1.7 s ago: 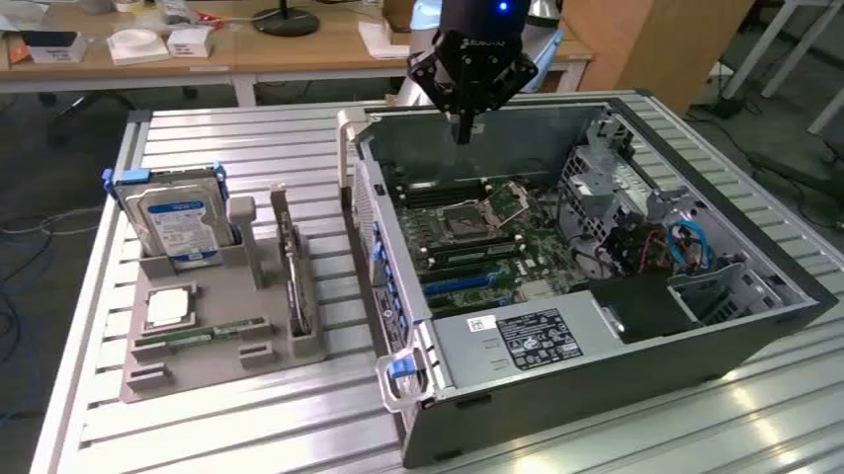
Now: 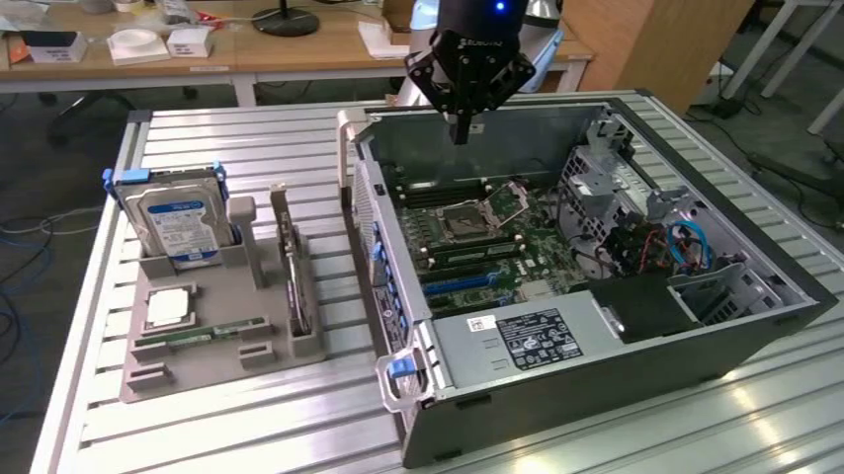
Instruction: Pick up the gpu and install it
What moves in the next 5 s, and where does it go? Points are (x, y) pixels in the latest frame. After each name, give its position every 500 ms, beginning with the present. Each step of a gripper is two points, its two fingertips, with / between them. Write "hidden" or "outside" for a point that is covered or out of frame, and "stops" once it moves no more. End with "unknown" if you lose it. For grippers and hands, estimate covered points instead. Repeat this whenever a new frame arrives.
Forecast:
gripper: (457, 141)/(457, 141) (456, 141)/(456, 141) (455, 141)/(455, 141) (453, 141)/(452, 141) (448, 142)/(448, 142) (444, 142)/(444, 142) (440, 142)/(440, 142) (436, 143)/(436, 143) (433, 143)/(433, 143) (429, 143)/(429, 143) (425, 144)/(425, 144)

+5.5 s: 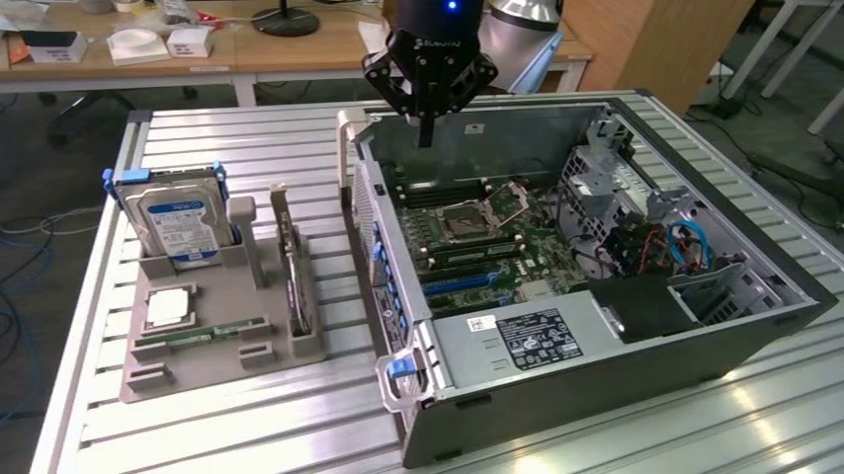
gripper: (422, 144)/(422, 144) (418, 144)/(418, 144) (415, 145)/(415, 145) (412, 145)/(412, 145) (408, 145)/(408, 145) (405, 146)/(405, 146) (401, 146)/(401, 146) (397, 146)/(397, 146) (393, 147)/(393, 147) (389, 147)/(389, 147) (385, 147)/(385, 147)

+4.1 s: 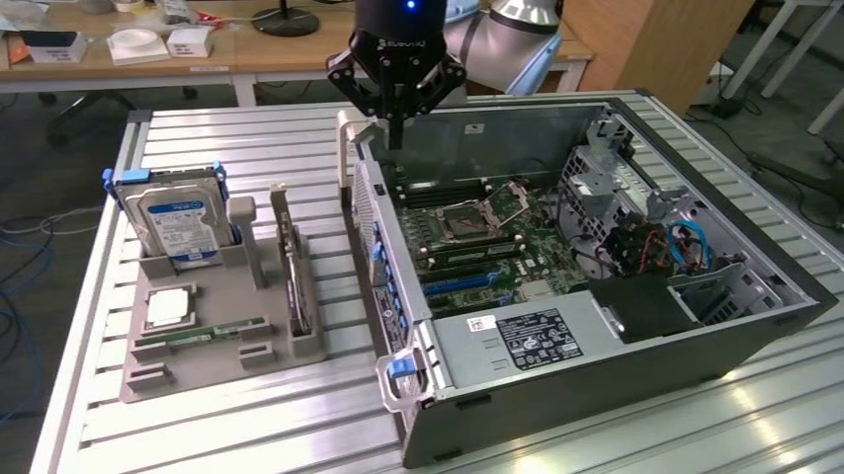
gripper: (392, 147)/(392, 147) (388, 147)/(388, 147) (384, 147)/(384, 147) (380, 148)/(380, 148) (375, 148)/(375, 148) (371, 149)/(371, 149) (366, 149)/(366, 149) (362, 149)/(362, 149) (357, 150)/(357, 150) (353, 150)/(352, 150) (348, 151)/(348, 151)

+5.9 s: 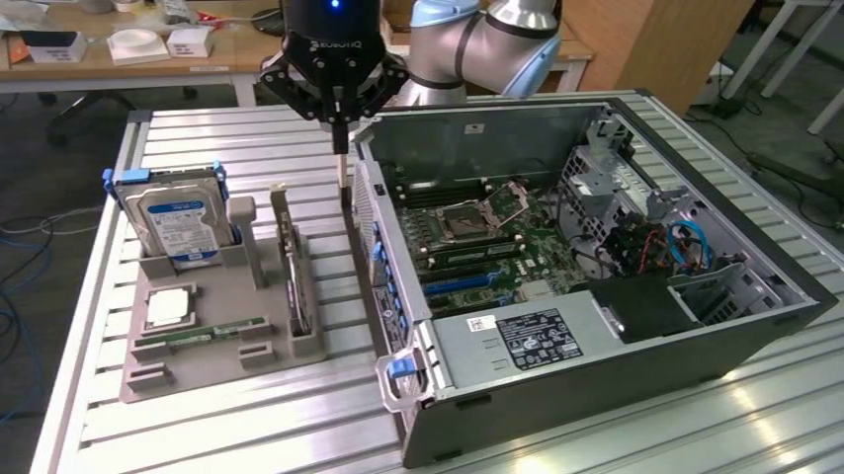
gripper: (340, 151)/(340, 151) (336, 152)/(335, 152) (331, 152)/(331, 152) (326, 153)/(326, 153) (321, 153)/(321, 153) (316, 154)/(315, 154) (311, 154)/(310, 154) (305, 154)/(305, 154) (300, 155)/(300, 155) (295, 155)/(294, 155) (289, 156)/(289, 156)

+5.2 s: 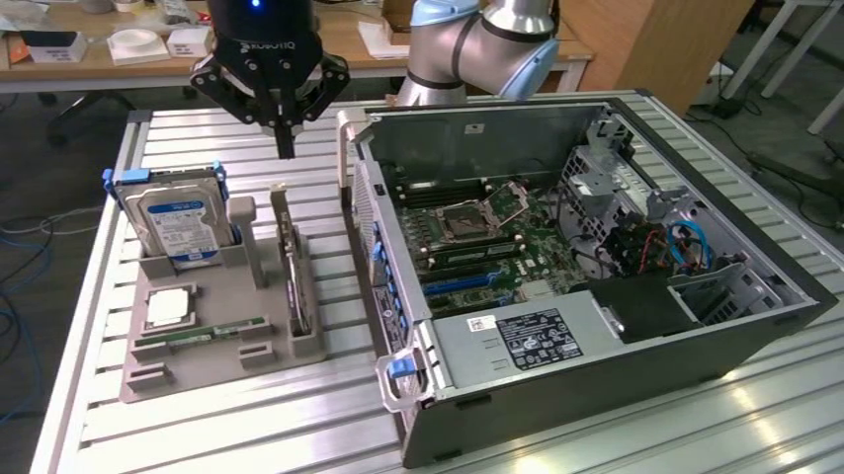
gripper: (287, 156)/(287, 156) (281, 157)/(281, 157) (275, 157)/(275, 157) (271, 158)/(271, 158) (271, 157)/(271, 158) (271, 158)/(271, 158) (272, 158)/(270, 158) (282, 157)/(259, 158) (288, 158)/(253, 160) (287, 162)/(253, 164) (287, 167)/(252, 169)

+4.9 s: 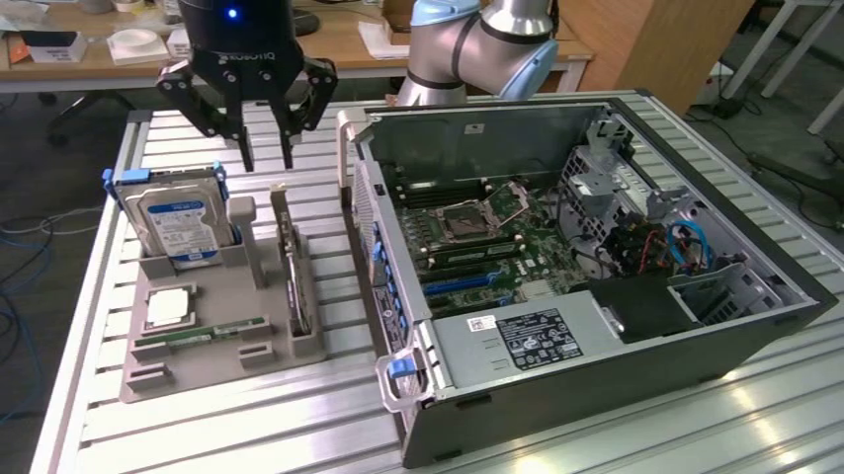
gripper: (287, 165)/(253, 168) (286, 170)/(251, 173) (286, 175)/(251, 179) (287, 182)/(253, 186) (287, 185)/(253, 189) (287, 185)/(253, 189) (288, 187)/(253, 191) (288, 189)/(254, 194) stops

